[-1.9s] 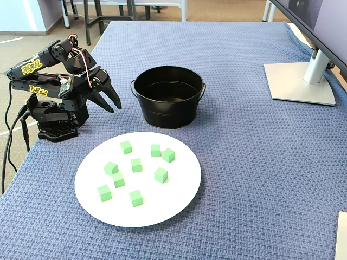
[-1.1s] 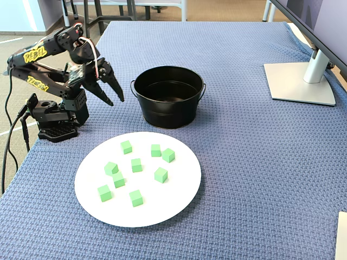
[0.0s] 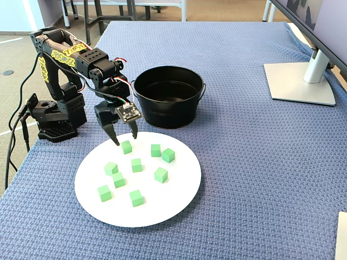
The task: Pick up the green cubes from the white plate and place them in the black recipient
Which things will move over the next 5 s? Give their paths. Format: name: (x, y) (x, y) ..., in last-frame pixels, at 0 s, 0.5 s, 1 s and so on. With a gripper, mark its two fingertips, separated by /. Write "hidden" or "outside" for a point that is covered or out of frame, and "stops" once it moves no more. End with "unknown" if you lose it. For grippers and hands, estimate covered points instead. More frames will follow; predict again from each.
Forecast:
green cube: (126, 147) (126, 147) (125, 148) (128, 139) (148, 90) (166, 84) (164, 96) (163, 100) stops
gripper: (121, 147)/(129, 143) (122, 154)/(131, 151) (121, 154)/(128, 151) (125, 144)/(127, 143) (146, 84)/(148, 84) (163, 81)/(167, 80) (155, 74)/(164, 70) (139, 127)/(149, 125) (141, 152)/(159, 150) (147, 144)/(163, 141) (145, 148)/(161, 146)

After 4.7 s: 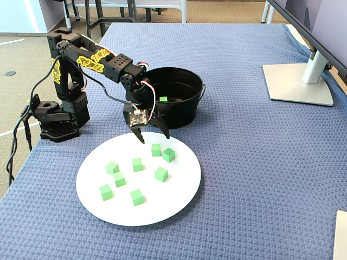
green cube: (156, 151) (156, 151) (156, 151) (156, 124) (157, 98) (160, 82) (173, 101) hidden hidden hidden hidden
gripper: (146, 145)/(163, 143) (145, 149)/(161, 147) (148, 152)/(163, 150) (149, 153)/(151, 152) (143, 134)/(145, 134) (159, 76)/(161, 76) (166, 81)/(187, 72) (145, 100)/(164, 93) (132, 142)/(150, 140) (153, 156)/(170, 147) (155, 162)/(169, 152)

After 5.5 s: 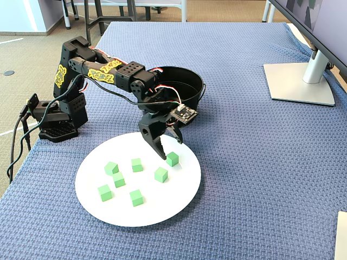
green cube: (172, 159) (172, 159) (172, 159) (172, 159) (171, 160) (175, 122) (179, 75) hidden hidden hidden hidden
gripper: (167, 161)/(178, 151) (171, 161)/(180, 152) (175, 163)/(184, 155) (171, 165)/(180, 157) (172, 166)/(174, 165) (173, 131)/(175, 130) (180, 79)/(182, 77) (179, 85)/(181, 83) (184, 85)/(197, 74) (166, 134)/(183, 123) (153, 169)/(164, 160)

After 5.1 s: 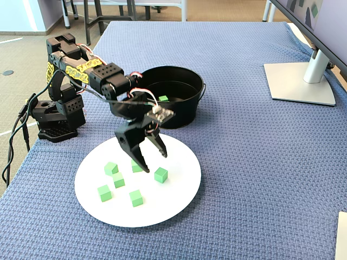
green cube: (161, 175) (161, 175) (161, 175) (161, 175) (161, 175) (165, 119) (175, 85) (175, 93) (172, 102) stops
gripper: (151, 173)/(163, 164) (153, 180)/(164, 170) (158, 178)/(169, 168) (159, 181)/(168, 172) (160, 182)/(161, 180) (162, 130)/(164, 128) (175, 78)/(177, 77) (175, 91)/(187, 83) (174, 91)/(186, 82) (134, 178)/(151, 173) (118, 198)/(135, 191)

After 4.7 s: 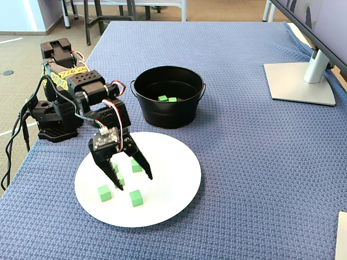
green cube: (136, 198) (136, 198) (136, 198) (135, 198) (134, 196) (149, 135) (170, 93) (171, 91) hidden hidden hidden
gripper: (126, 191)/(144, 185) (119, 202)/(136, 195) (127, 204)/(142, 197) (129, 205)/(140, 200) (131, 203)/(133, 202) (148, 139)/(150, 138) (170, 97)/(172, 96) (170, 92)/(182, 84) (169, 90)/(184, 80) (148, 150)/(168, 145) (140, 150)/(160, 144)

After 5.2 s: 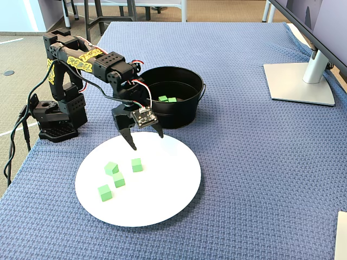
green cube: (137, 165) (137, 165) (137, 165) (137, 165) (134, 166) (130, 166) (140, 135) (156, 84) (167, 82) hidden hidden
gripper: (138, 151)/(157, 144) (130, 163)/(149, 156) (128, 170)/(147, 163) (128, 173)/(147, 167) (128, 174)/(144, 168) (128, 173)/(130, 172) (132, 158)/(134, 158) (153, 91)/(155, 91) (166, 86)/(170, 84) (166, 87)/(188, 76) (135, 119)/(163, 107)

